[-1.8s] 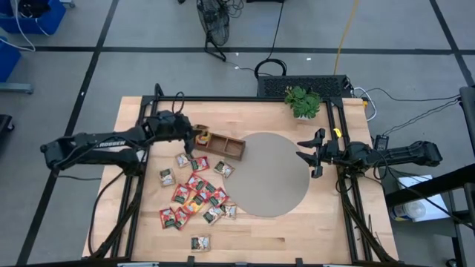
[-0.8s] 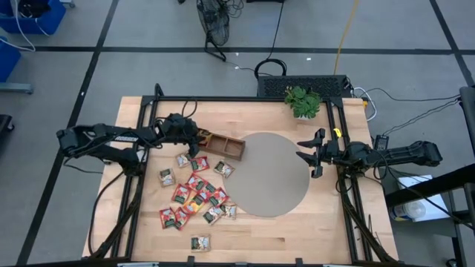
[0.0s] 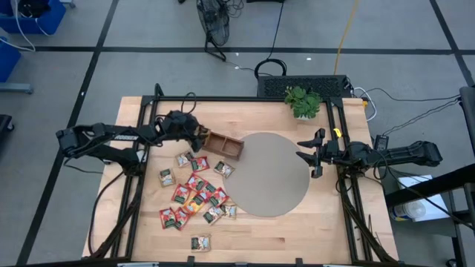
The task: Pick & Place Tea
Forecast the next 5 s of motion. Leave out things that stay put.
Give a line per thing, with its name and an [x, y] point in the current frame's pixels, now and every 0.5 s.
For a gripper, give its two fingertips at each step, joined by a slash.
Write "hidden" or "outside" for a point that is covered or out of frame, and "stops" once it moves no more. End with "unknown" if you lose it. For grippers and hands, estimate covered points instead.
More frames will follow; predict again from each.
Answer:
robot's left gripper: [205, 127]/[210, 135] [207, 119]/[212, 127] [201, 135]/[201, 135] [201, 141]/[201, 141] [202, 138]/[202, 138] [199, 137]/[199, 137] [199, 138]/[199, 138] [199, 143]/[199, 143] [200, 138]/[200, 138] [203, 139]/[203, 139] [204, 137]/[204, 137]

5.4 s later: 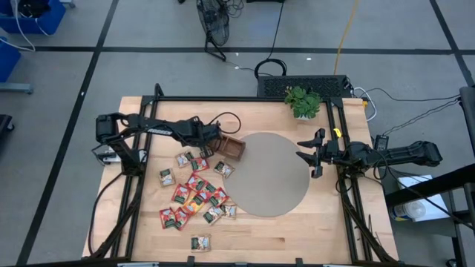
yellow tea bag: [194, 204] [194, 204] [194, 204] hidden hidden hidden hidden hidden [189, 193] stops
robot's left gripper: [205, 137]/[205, 137] [205, 136]/[207, 139] [194, 182]/[201, 191] [192, 201]/[199, 207] [190, 206]/[196, 211] [187, 207]/[192, 210] [192, 197]/[197, 201] [186, 189]/[196, 198] [182, 185]/[193, 193] [188, 188]/[198, 196] [187, 190]/[194, 196]

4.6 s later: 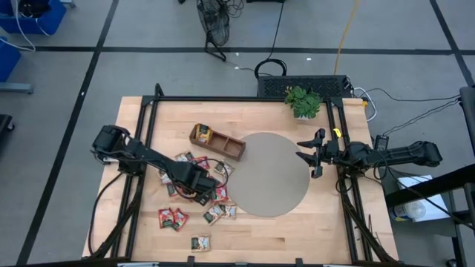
yellow tea bag: [189, 192] [189, 191] hidden hidden [200, 128] [200, 132] [200, 133] [200, 133] hidden hidden hidden
robot's left gripper: [187, 188]/[197, 196] [188, 191]/[194, 195] [196, 189]/[196, 189] [201, 148]/[201, 148] [206, 128]/[206, 129] [208, 134]/[208, 134] [204, 135]/[205, 135] [207, 136]/[207, 136] [204, 135]/[211, 138] [213, 128]/[223, 134] [217, 131]/[224, 142]

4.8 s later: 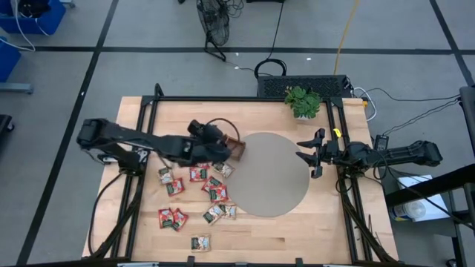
robot's left gripper: [218, 125]/[227, 133] [211, 135]/[217, 147] [204, 146]/[209, 155] [201, 168]/[205, 177] [190, 170]/[196, 178] [177, 181]/[187, 185] [193, 189]/[200, 194] [175, 198]/[185, 201] [176, 192]/[185, 194] [177, 185]/[187, 186] [186, 168]/[194, 172]

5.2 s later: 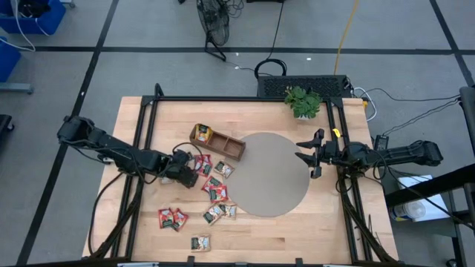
red tea bag: hidden hidden hidden hidden hidden [211, 137] [214, 135] [219, 134] [220, 135] [221, 136] [219, 140]
robot's left gripper: [187, 170]/[195, 175] [186, 174]/[195, 179] [187, 174]/[195, 179] [191, 178]/[192, 178] [205, 163]/[205, 163] [210, 136]/[210, 136] [214, 130]/[214, 130] [216, 132]/[216, 132] [218, 133]/[218, 133] [218, 133]/[218, 133] [216, 127]/[217, 131]

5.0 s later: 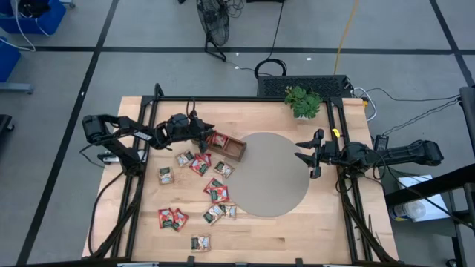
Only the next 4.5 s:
robot's left gripper: [216, 127]/[217, 131] [218, 125]/[221, 131] [221, 135]/[221, 135] [222, 145]/[222, 145] [219, 147]/[219, 147] [219, 146]/[219, 146] [220, 140]/[220, 140] [221, 133]/[221, 133] [221, 134]/[222, 136] [221, 135]/[221, 138]

